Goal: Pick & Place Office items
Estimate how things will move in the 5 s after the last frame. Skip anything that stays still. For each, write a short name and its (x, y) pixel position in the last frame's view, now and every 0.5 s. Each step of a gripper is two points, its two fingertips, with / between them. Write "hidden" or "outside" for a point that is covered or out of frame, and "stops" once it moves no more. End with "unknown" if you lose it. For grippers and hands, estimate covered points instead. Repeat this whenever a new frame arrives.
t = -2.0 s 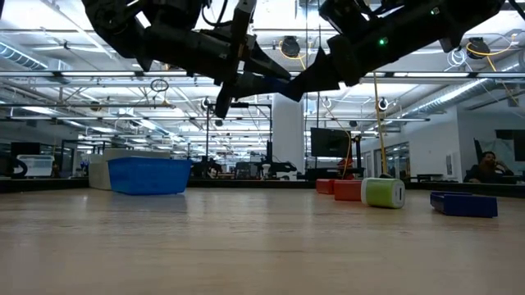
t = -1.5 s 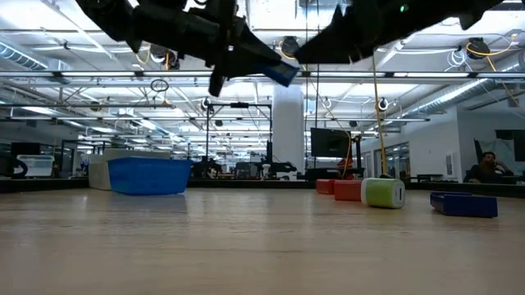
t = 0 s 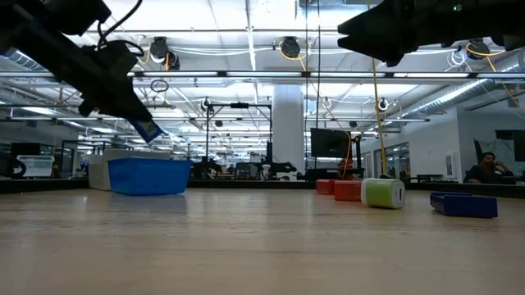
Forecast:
small blue box: (144, 125) (142, 145) (153, 157) (153, 174) (153, 175) (151, 175) (148, 175) (147, 176) (144, 178) (150, 185) (150, 185)
robot's left gripper: (149, 120)/(151, 118) (144, 138)/(148, 135) (159, 150)/(163, 147) (156, 160)/(161, 157) (156, 161)/(161, 157) (157, 160)/(159, 158) (155, 162)/(155, 162) (154, 165)/(154, 165) (151, 174)/(152, 174) (161, 163)/(161, 163) (182, 109)/(182, 108)

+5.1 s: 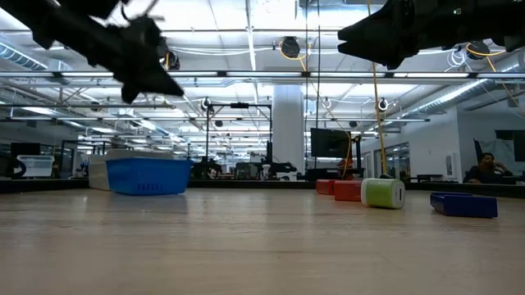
dark navy box: (463, 204) (463, 204) (463, 204) (463, 204) (465, 204) (477, 202) (502, 202) (479, 192) (436, 197) (416, 197) (413, 197)
robot's left gripper: (184, 94)/(184, 94) (159, 55)/(159, 55) (145, 53)/(145, 52) (146, 55)/(146, 53) stops
robot's right gripper: (340, 35)/(340, 47) (341, 43)/(341, 55) (416, 13)/(389, 48) (521, 136)/(469, 151) (516, 198)/(484, 196) outside/(518, 191) outside (523, 203)/outside (473, 197)/(476, 195) (453, 191)/(448, 183) (436, 191)/(428, 182)

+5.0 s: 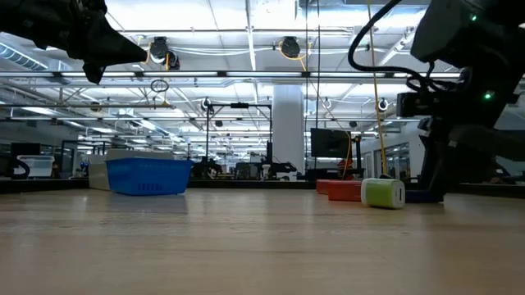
dark navy box: (413, 197) (411, 197) (411, 197) (394, 163) (364, 107) (335, 51) (326, 42) (323, 43) (316, 45) (308, 48) (296, 55)
robot's left gripper: (147, 56)/(147, 55) (147, 57)/(146, 55) (147, 57)/(146, 55) (147, 57)/(146, 55) (150, 63)/(150, 61) (154, 58)/(154, 57) (156, 56)/(155, 54) (163, 66)/(163, 64) (174, 78)/(179, 62) (199, 70)/(202, 48) (223, 58)/(224, 32)
robot's right gripper: (434, 192)/(426, 183) (439, 211)/(428, 203) (444, 213)/(435, 207) (432, 180)/(424, 180) (376, 124)/(373, 128) (336, 44)/(332, 54) (330, 46)/(326, 57) (330, 45)/(325, 56) (329, 44)/(325, 55) (312, 47)/(309, 57) (300, 58)/(300, 66)

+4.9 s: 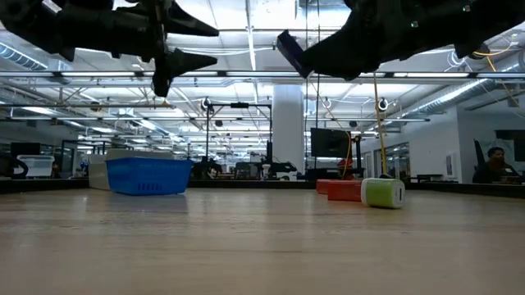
dark navy box: (295, 54) (299, 58) (296, 59) (291, 61) (286, 63) (283, 65) (284, 71) (283, 75) (280, 78) (212, 92) (166, 125)
robot's left gripper: (217, 59)/(219, 34) (247, 67)/(250, 41) (269, 62)/(273, 34) (273, 67)/(278, 39) (277, 70)/(283, 42) (276, 72)/(283, 46) (277, 67)/(280, 57) (276, 68)/(279, 60) (270, 74)/(272, 68) (209, 85)/(211, 81) (159, 122)/(162, 119)
robot's right gripper: (301, 58)/(300, 65) (303, 66)/(305, 69) (302, 66)/(303, 68) (287, 78)/(290, 76) (289, 74)/(293, 69) (290, 73)/(294, 68) (291, 75)/(295, 69) (288, 70)/(295, 68) (313, 34)/(321, 41) (333, 31)/(340, 42) (333, 31)/(340, 42)

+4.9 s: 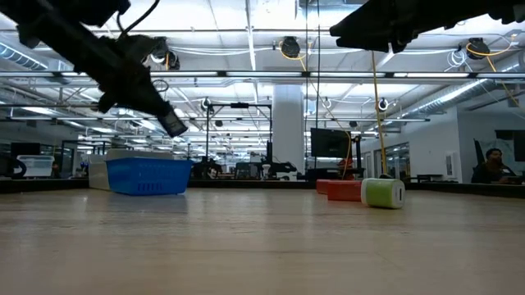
dark navy box: (169, 119) (153, 150) (150, 173) (152, 175) (151, 178) (151, 180) stops
robot's left gripper: (167, 113)/(170, 111) (148, 143)/(152, 140) (144, 166)/(148, 164) (150, 164)/(154, 161) (146, 165)/(157, 158) (159, 143)/(172, 134) (169, 88)/(174, 69) (162, 46)/(161, 27) (161, 56)/(161, 37) stops
robot's right gripper: (333, 31)/(340, 42) (332, 34)/(339, 45) (332, 34)/(339, 45) (332, 34)/(339, 45) (332, 34)/(339, 46) (332, 35)/(339, 46) (334, 44)/(340, 54) (339, 76)/(341, 88) (359, 100)/(356, 113) (386, 163)/(385, 166) (391, 196)/(392, 194)

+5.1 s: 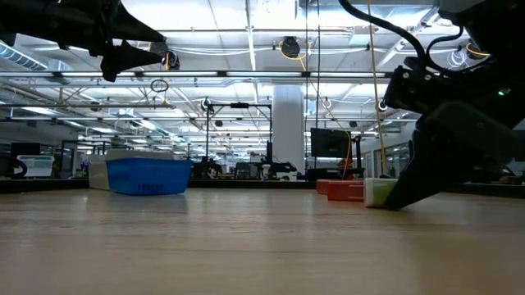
green and white USB charger: (385, 193) (384, 193) (381, 193) (374, 191) (333, 136) (293, 80) (280, 45) (276, 19) (275, 13) stops
robot's left gripper: (162, 58)/(163, 39) (162, 58)/(163, 39) (162, 58)/(163, 39) (162, 59)/(163, 39) (164, 60)/(165, 40) (193, 60)/(193, 35) (213, 44)/(207, 22) (248, 31)/(243, 10) (271, 25)/(266, 4) (281, 21)/outside (281, 18)/(279, 2)
robot's right gripper: (393, 205)/(394, 201) (398, 210)/(393, 201) (399, 210)/(392, 204) (387, 202)/(380, 197) (347, 135)/(342, 136) (298, 89)/(298, 90) (280, 54)/(282, 59) (276, 25)/(278, 32) (276, 18)/(277, 26) stops

